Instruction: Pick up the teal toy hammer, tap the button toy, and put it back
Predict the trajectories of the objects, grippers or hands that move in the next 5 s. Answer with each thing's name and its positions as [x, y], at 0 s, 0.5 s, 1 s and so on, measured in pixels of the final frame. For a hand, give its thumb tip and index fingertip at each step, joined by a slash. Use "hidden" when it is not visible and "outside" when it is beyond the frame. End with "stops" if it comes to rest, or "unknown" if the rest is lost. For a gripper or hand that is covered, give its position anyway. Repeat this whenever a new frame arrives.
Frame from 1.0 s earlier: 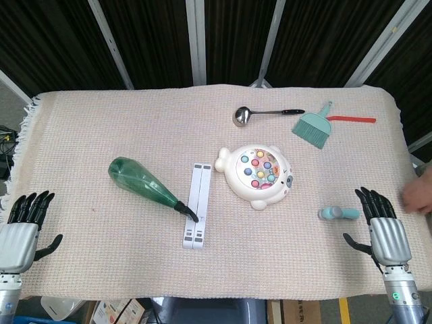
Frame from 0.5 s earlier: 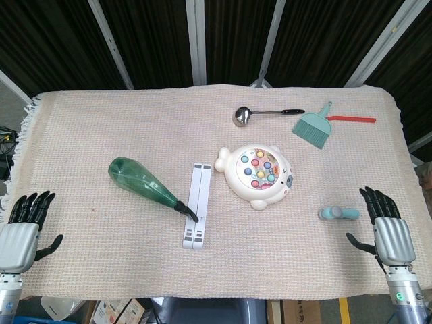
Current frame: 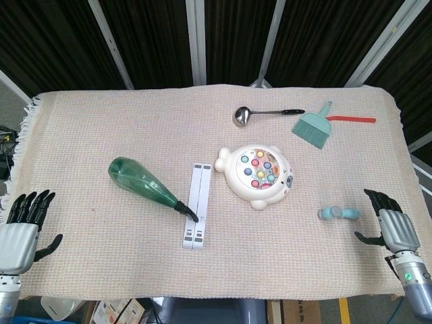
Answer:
teal toy hammer: [338, 213] [338, 213] [338, 213] [338, 214] [338, 214] [337, 213] [335, 213] [334, 212] [315, 190] [286, 173] [283, 172]
left robot hand: [61, 236]/[54, 194] [64, 234]/[58, 192] [66, 234]/[61, 192] [68, 233]/[64, 191] [67, 233]/[62, 192] [67, 234]/[62, 192] [66, 234]/[61, 193] [65, 235]/[60, 193] [70, 234]/[66, 192] [72, 233]/[70, 192] [72, 234]/[70, 192]
right robot hand: [356, 233]/[365, 190] [349, 227]/[349, 197] [341, 221]/[338, 200] [341, 223]/[338, 206] [336, 221]/[333, 207] [334, 219]/[332, 206] [334, 218]/[334, 204] [333, 217]/[333, 203] [315, 195]/[312, 182] [289, 176]/[282, 162] [287, 175]/[278, 161]

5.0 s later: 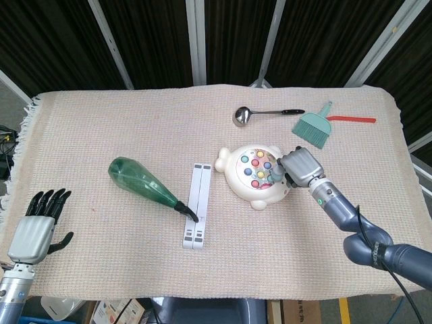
teal toy hammer: [283, 172] [278, 171] [271, 170] [269, 169] [287, 169] [325, 185] [335, 192] [335, 194] [337, 197] stops
left robot hand: [72, 234]/[70, 192] [71, 234]/[68, 192] [70, 234]/[67, 192] [70, 233]/[67, 192] [67, 233]/[63, 192] [65, 234]/[62, 193] [65, 235]/[62, 193] [64, 235]/[61, 193] [65, 235]/[62, 193] [65, 234]/[62, 192] [63, 233]/[57, 191]
right robot hand: [287, 175]/[278, 161] [282, 174]/[273, 159] [275, 173]/[265, 158] [272, 174]/[263, 158] [290, 173]/[282, 159] [324, 189]/[320, 175] [334, 196]/[331, 182] [334, 198]/[332, 184] [335, 202]/[331, 186] [336, 203]/[331, 178] [339, 204]/[336, 169]

